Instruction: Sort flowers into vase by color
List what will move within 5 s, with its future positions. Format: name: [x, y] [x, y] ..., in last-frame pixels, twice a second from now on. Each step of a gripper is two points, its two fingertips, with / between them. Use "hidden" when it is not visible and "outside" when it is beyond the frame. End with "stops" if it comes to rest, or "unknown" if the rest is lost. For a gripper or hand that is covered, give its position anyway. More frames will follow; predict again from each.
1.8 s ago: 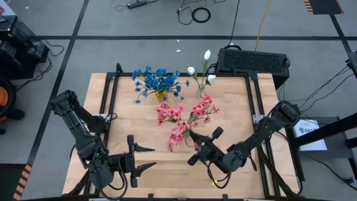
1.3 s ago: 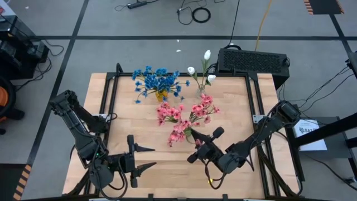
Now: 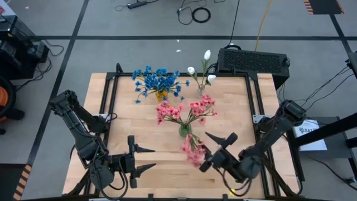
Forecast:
pink flower bunch: [192, 147] [194, 142] [192, 144] [192, 144] [191, 142] [189, 138] [180, 142] [178, 142] [180, 137] [180, 135] [180, 134]
robot's left gripper: [155, 151]/[156, 164] [156, 152]/[156, 165] [160, 151]/[161, 164] [183, 146]/[183, 159] [185, 124]/[187, 136] [183, 121]/[186, 132] [172, 125]/[175, 138] [181, 123]/[182, 136] [180, 126]/[179, 142] [170, 127]/[167, 148] [158, 132]/[159, 151]
robot's right gripper: [198, 139]/[205, 132] [200, 133]/[208, 125] [199, 134]/[208, 125] [199, 135]/[208, 125] [200, 137]/[209, 127] [206, 151]/[214, 140] [208, 155]/[215, 144] [189, 149]/[195, 136] [188, 136]/[195, 125] [192, 136]/[200, 125] [197, 155]/[202, 143]

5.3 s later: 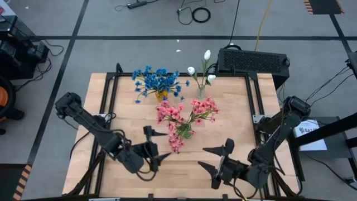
robot's left gripper: [167, 134]/[170, 152] [184, 136]/[187, 155] [175, 136]/[178, 155] [160, 142]/[162, 162] [151, 155]/[151, 171] [154, 153]/[154, 155] [153, 127]/[153, 127] [142, 113]/[142, 113] [140, 116]/[140, 117] [142, 117]/[142, 117] [144, 125]/[144, 125]
robot's right gripper: [198, 161]/[202, 148] [206, 154]/[213, 143] [207, 155]/[213, 144] [209, 158]/[216, 146] [220, 168]/[222, 162] [202, 164]/[202, 163] [227, 132]/[227, 132] [223, 132]/[223, 132] [219, 131]/[219, 131] stops

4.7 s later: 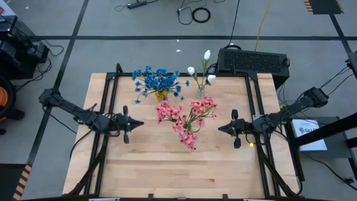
robot's right gripper: [218, 129]/[218, 129] [218, 130]/[218, 130] [219, 130]/[219, 130] [220, 129]/[220, 129] [220, 129]/[220, 129] [220, 129]/[220, 129] [222, 128]/[222, 128] [226, 127]/[226, 127] [224, 122]/[224, 122] stops

